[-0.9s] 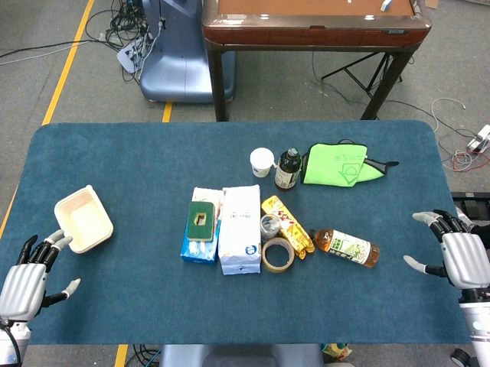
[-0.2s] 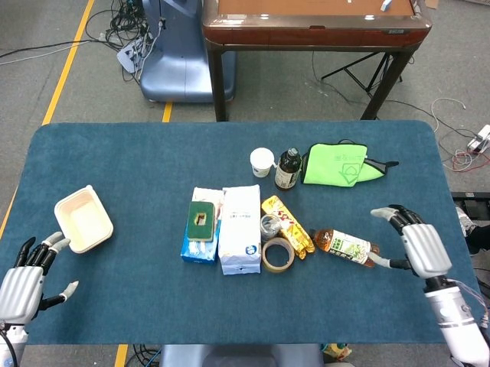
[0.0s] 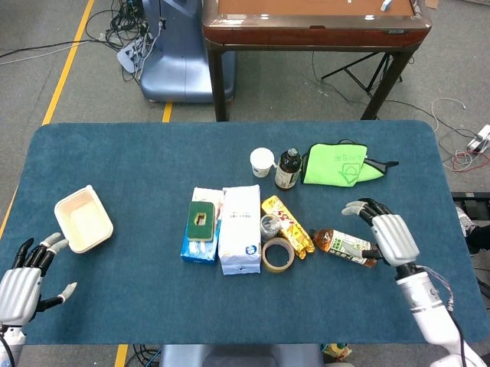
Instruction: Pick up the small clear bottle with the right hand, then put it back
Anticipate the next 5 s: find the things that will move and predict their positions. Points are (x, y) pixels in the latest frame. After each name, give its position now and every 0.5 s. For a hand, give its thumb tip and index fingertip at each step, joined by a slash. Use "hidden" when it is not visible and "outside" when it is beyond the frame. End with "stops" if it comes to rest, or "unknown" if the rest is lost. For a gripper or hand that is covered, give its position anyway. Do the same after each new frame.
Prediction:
small clear tube bottle with white cap: (276, 226) (276, 226) (273, 226) (266, 224) (263, 222) (263, 220) (270, 216) (291, 208) (320, 205) (331, 209) (345, 210)
left robot hand: (76, 284)/(68, 241) (72, 284)/(64, 242) (69, 285)/(60, 243) (64, 286)/(54, 244) (65, 285)/(55, 243) (64, 285)/(54, 243) (62, 285)/(52, 244) (66, 285)/(56, 243) (71, 284)/(61, 242) (73, 285)/(64, 242) (75, 285)/(67, 242)
right robot hand: (346, 248)/(342, 213) (303, 232)/(301, 207) (277, 228)/(276, 204) (263, 227)/(263, 208) (260, 221)/(262, 212) (259, 218)/(261, 211) (268, 215)/(270, 203) (290, 211)/(290, 198) (320, 209)/(319, 195) (330, 213)/(330, 200) (344, 214)/(346, 202)

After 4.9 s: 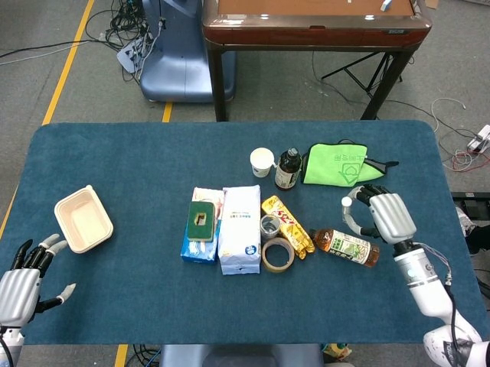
small clear tube bottle with white cap: (346, 209) (343, 213) (344, 214) (349, 212) (347, 213) (326, 214) (299, 209) (283, 207) (279, 212) (279, 219) (280, 221)
right robot hand: (345, 214)/(347, 201) (343, 214)/(340, 205) (343, 217)/(341, 206) (348, 216)/(347, 205) (347, 216)/(345, 205) (325, 217)/(323, 205) (299, 213)/(296, 201) (283, 212)/(282, 200) (279, 217)/(278, 203) (279, 225)/(277, 208) (299, 228)/(298, 192)

